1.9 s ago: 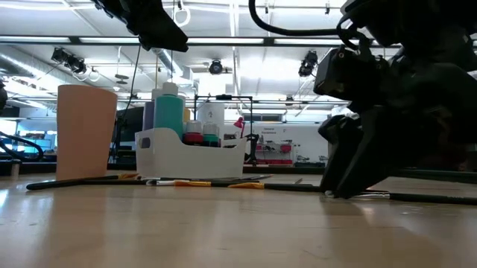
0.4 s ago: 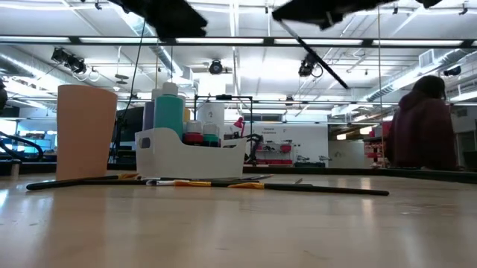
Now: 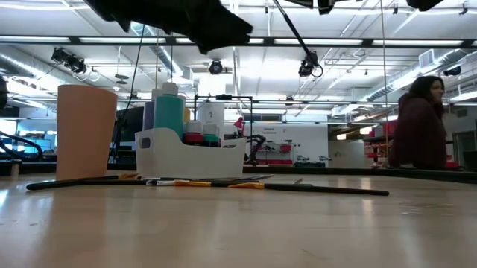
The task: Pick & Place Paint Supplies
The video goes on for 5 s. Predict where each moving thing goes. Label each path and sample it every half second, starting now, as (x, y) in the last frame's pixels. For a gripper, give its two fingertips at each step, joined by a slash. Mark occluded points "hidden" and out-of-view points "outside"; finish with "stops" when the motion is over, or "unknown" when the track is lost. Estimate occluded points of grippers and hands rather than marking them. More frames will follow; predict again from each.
black paintbrush with silver ferrule: (292, 28) (287, 24) (275, 17) (269, 24) (250, 26) (185, 9) (128, 37) (113, 74) (102, 104) (98, 125) (94, 129)
robot's left gripper: (250, 40)/(252, 30) (269, 29)/(272, 17) (272, 12)/outside (272, 10)/(274, 6) (262, 12)/(262, 10) outside (140, 26)/(139, 24) (120, 75)/(119, 73) (118, 88)/(116, 86) (121, 90)/(118, 86) (136, 64)/(133, 59)
robot's right gripper: outside outside outside outside (252, 1)/(255, 1) (256, 49)/(259, 50) (256, 49)/(259, 50) (256, 48)/(259, 50) (256, 49)/(259, 50) (263, 63)/(261, 66) (301, 131)/(290, 132)

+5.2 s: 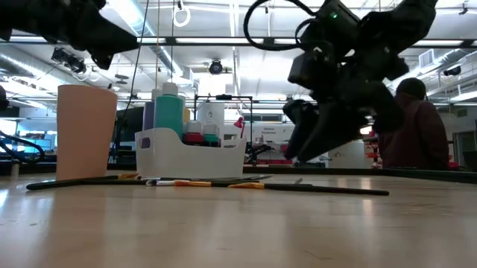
black paintbrush with silver ferrule: (92, 129) (81, 127) (77, 126) stops
black paintbrush with copper ferrule: (309, 189) (309, 189) (309, 189) (304, 187) (298, 187) (297, 187) (296, 187) (290, 174) (265, 99) (246, 47) (243, 42)
robot's left gripper: (139, 46)/(137, 41) (140, 48)/(138, 43) (139, 50)/(138, 45) (141, 53)/(139, 47) (141, 52)/(139, 46) (141, 52)/(139, 47) (141, 52)/(139, 47) (141, 52)/(139, 47) (150, 27)/(146, 21) (182, 18)/(178, 13) (210, 10)/outside
robot's right gripper: (300, 160)/(287, 157) (266, 126)/(260, 131) (257, 154)/(255, 157) (263, 185)/(264, 183) (247, 167)/(248, 166) (261, 185)/(262, 181) (248, 198)/(250, 196) (236, 185)/(236, 185) (221, 75)/(221, 75) (220, 10)/(220, 10) (220, 10)/(220, 10)

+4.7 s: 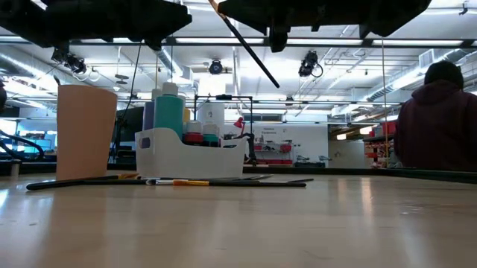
black paintbrush with copper ferrule: (243, 42) (243, 42) (244, 44) (244, 56) (227, 63) (151, 4) (111, 38) (106, 77) (102, 115) (97, 121) (93, 120)
robot's left gripper: (192, 19)/(188, 11) (225, 8)/outside (227, 7)/(224, 0) (226, 5)/(226, 5) (217, 15)/(217, 15) outside outside (128, 61)/(128, 61) (126, 73)/(126, 72) (160, 27)/(160, 23) (167, 36)/(166, 31)
robot's right gripper: (220, 10)/(220, 10) (220, 11)/(220, 11) (220, 11)/(220, 11) (220, 15)/(220, 17) (222, 31)/(226, 37) (221, 36)/(225, 43) (226, 53)/(227, 61) (226, 53)/(227, 61) (227, 55)/(228, 62) (238, 81)/(237, 85) (241, 88)/(240, 96)

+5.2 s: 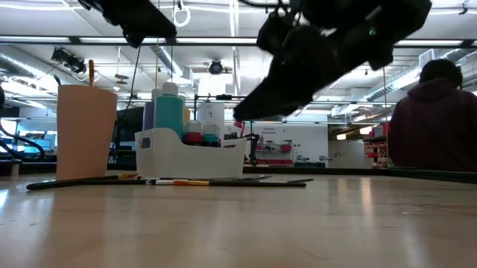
black paintbrush with gold ferrule: (240, 184) (241, 184) (244, 185) (244, 185) (247, 185) (257, 132) (274, 1) (265, 8) (261, 13) (261, 17) (237, 29)
robot's left gripper: (176, 34)/(175, 30) (176, 31)/(175, 26) (176, 31)/(175, 26) (176, 31)/(175, 26) (176, 31)/(175, 27) (176, 31)/(175, 27) (177, 31)/(174, 28) (208, 4)/(203, 3) outside outside (203, 12)/(203, 12)
robot's right gripper: (237, 114)/(236, 119) (226, 183)/(228, 182) (224, 192)/(226, 190) (212, 205)/(215, 202) (212, 209)/(212, 209) (207, 139)/(207, 139) outside outside outside outside/(228, 1) (228, 9)/(230, 21)

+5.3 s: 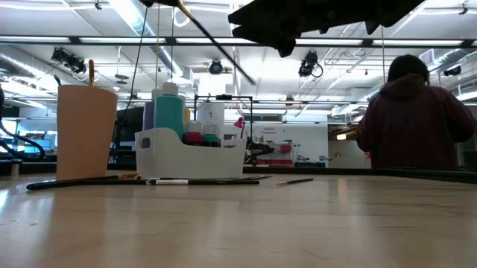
black paintbrush with gold ferrule: (212, 39) hidden (94, 34) (91, 98) (90, 108) (89, 117) (88, 127) stops
robot's left gripper: (177, 3)/(177, 3) outside outside (86, 39)/(86, 39) (87, 73)/(85, 72) (95, 78)/(89, 76) (124, 33)/(120, 28) (134, 19)/(132, 12) (150, 19)/(150, 12) (153, 37)/(151, 28) (162, 13)/(159, 5)
robot's right gripper: (229, 21)/(233, 34) (230, 26)/(233, 39) (230, 28)/(234, 40) (231, 29)/(234, 41) (231, 29)/(234, 42) (236, 43)/(238, 58) (237, 41)/(238, 57) (237, 41)/(238, 57) (236, 41)/(238, 57) (236, 41)/(238, 57) (232, 27)/(234, 44)

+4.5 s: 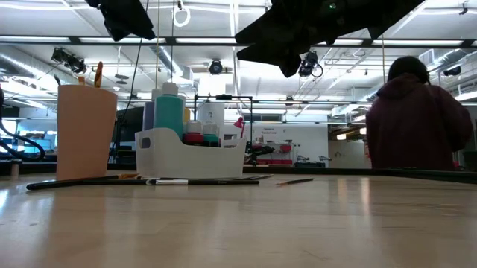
thin fine-tipped black paintbrush: (295, 182) (295, 182) (295, 182) (295, 182) (295, 182) (296, 182) (298, 181) (300, 181) (278, 152) (238, 103) (199, 54)
robot's left gripper: (153, 37)/(151, 28) (162, 13)/(159, 5) (163, 15)/(161, 9) (167, 19)/(167, 13) (170, 17)/(170, 11) (171, 17)/(171, 12) (172, 17)/(173, 12) (173, 15)/(174, 10) (177, 21)/(176, 17) (179, 32)/(176, 31) (210, 33)/(208, 27)
robot's right gripper: (236, 41)/(238, 57) (232, 27)/(234, 44) (237, 54)/(240, 58) (279, 112)/(268, 114) (290, 184)/(273, 184) (292, 189)/(281, 188) (293, 197)/(283, 197) (283, 196)/(282, 195) (254, 130)/(254, 130) (226, 7)/(226, 7) outside

